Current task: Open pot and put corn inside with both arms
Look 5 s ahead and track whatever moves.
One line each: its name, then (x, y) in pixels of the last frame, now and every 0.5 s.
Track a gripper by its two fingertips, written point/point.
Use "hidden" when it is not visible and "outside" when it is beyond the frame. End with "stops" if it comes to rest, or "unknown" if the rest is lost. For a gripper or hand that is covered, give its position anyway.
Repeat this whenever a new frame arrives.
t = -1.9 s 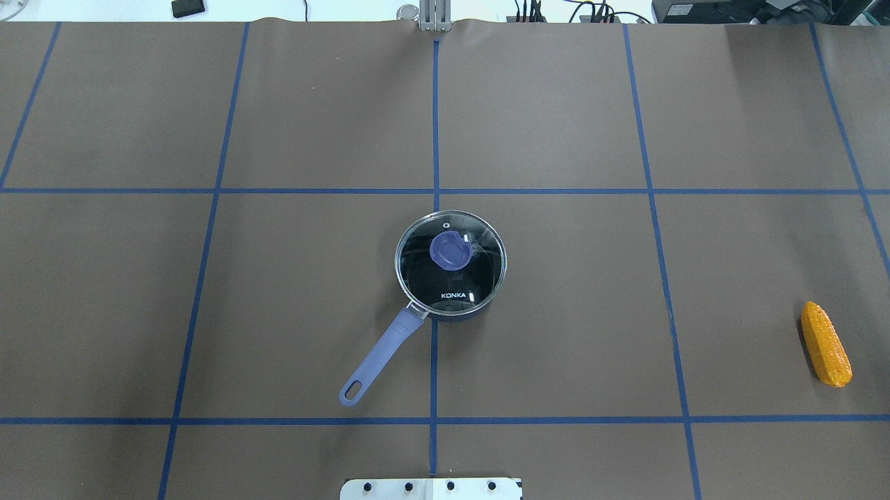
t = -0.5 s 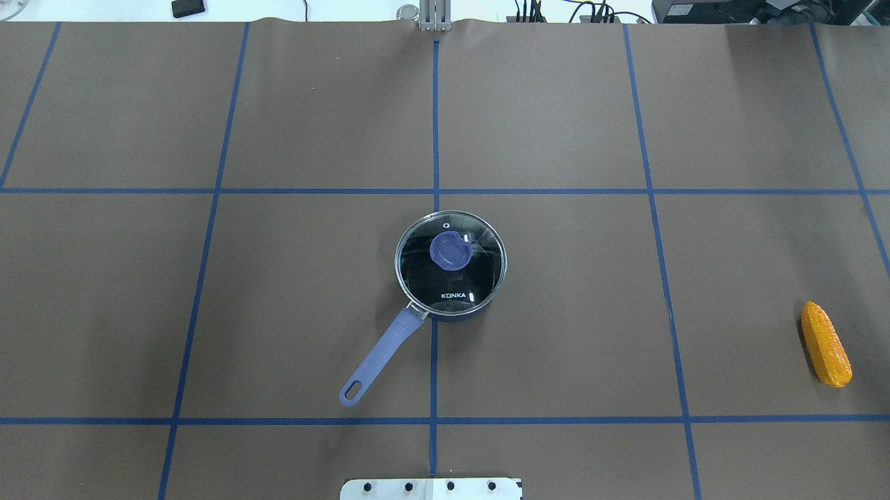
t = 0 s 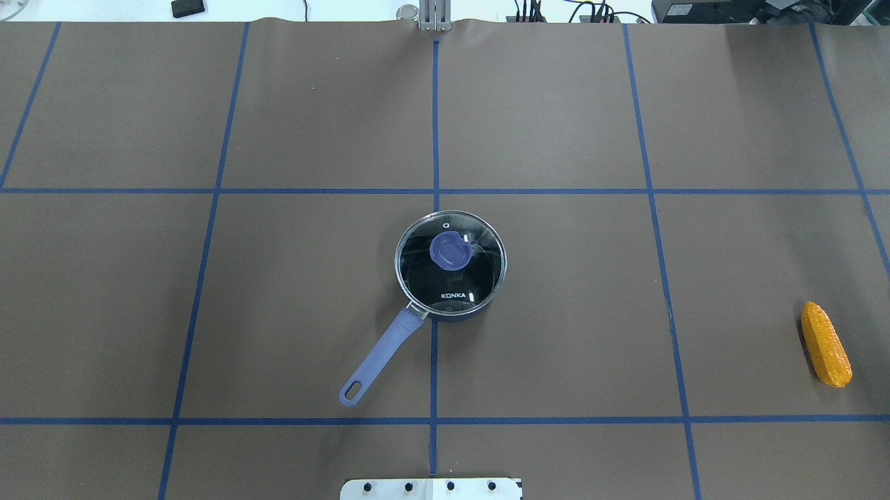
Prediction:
glass lid with blue knob: (451, 262) (451, 262) (451, 262) (451, 262) (451, 262) (451, 262) (451, 262) (451, 262) (428, 257) (306, 243) (163, 234)
robot's left gripper: outside (61, 127)/(107, 141) (233, 164)/(287, 170) (348, 211)/(408, 213) (415, 225)/(475, 223) (428, 246)/(486, 245) (426, 252)/(483, 253) (435, 253)/(475, 253) (424, 248)/(466, 249) (307, 233)/(350, 245) (133, 197)/(168, 222)

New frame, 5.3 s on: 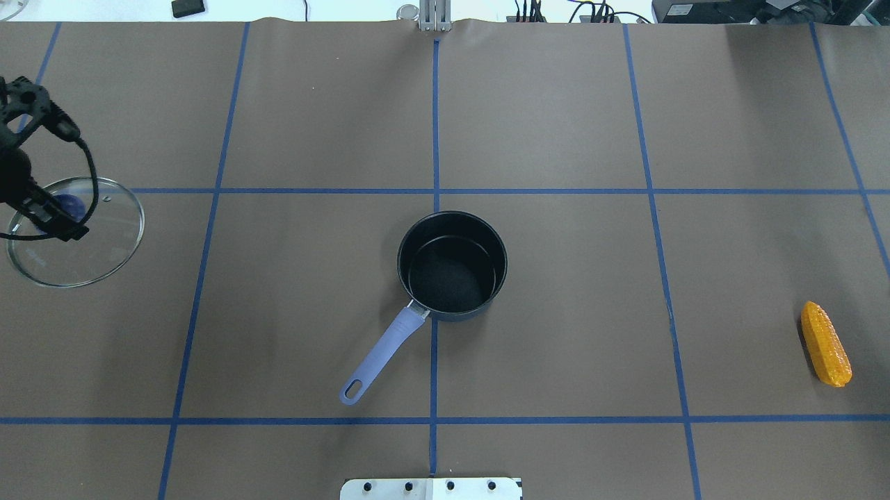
glass lid with blue knob: (76, 232) (54, 253) (57, 260) (64, 260) stops
robot's left gripper: (60, 205)/(90, 232) (34, 233)/(57, 258) (37, 241)/(57, 265) (40, 237)/(62, 265) (22, 220)/(54, 252) outside outside outside stops
robot's right gripper: outside outside outside outside outside outside (864, 170)/outside (799, 223)/(850, 219) (809, 296)/(860, 291) (810, 330)/(863, 323) (791, 348)/(840, 341)

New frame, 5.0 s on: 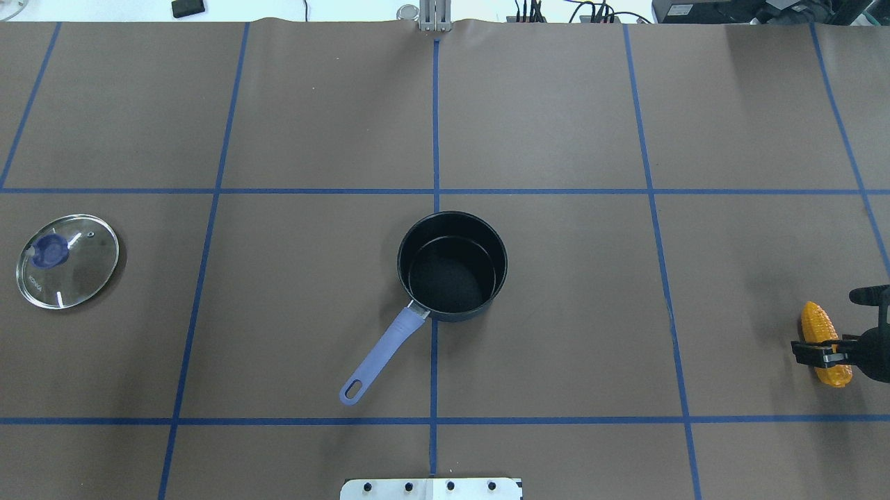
yellow corn cob: (826, 344) (794, 327) (755, 305) (648, 247) (545, 202) (470, 202) (455, 234) (448, 271) stops
robot's right gripper: (791, 348)/(840, 341) (790, 346)/(813, 343) (734, 311)/(754, 308) (631, 253)/(652, 252) (525, 206)/(547, 209) (446, 202)/(470, 207) (425, 216)/(468, 225) (441, 186)/(494, 198) (560, 114)/(616, 115) (712, 95)/(768, 83) (888, 137)/outside

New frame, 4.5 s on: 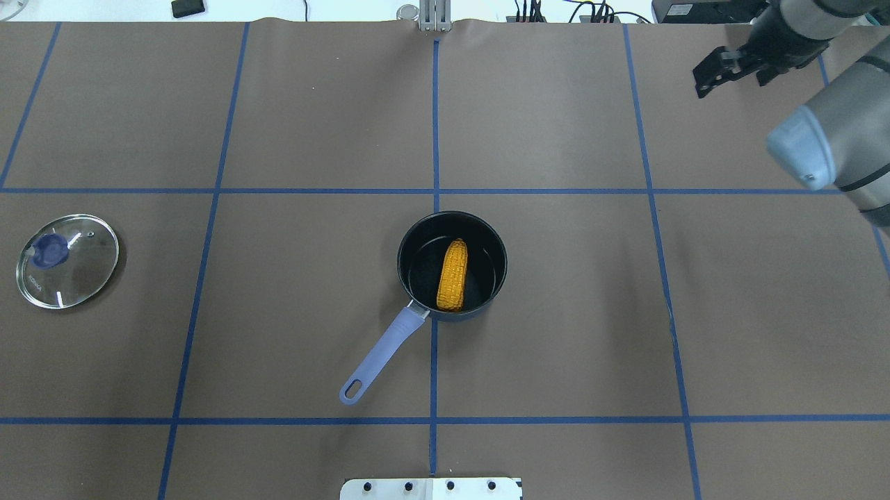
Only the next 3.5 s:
robot's right gripper: (700, 95)/(755, 84) (874, 130)/outside outside outside stops

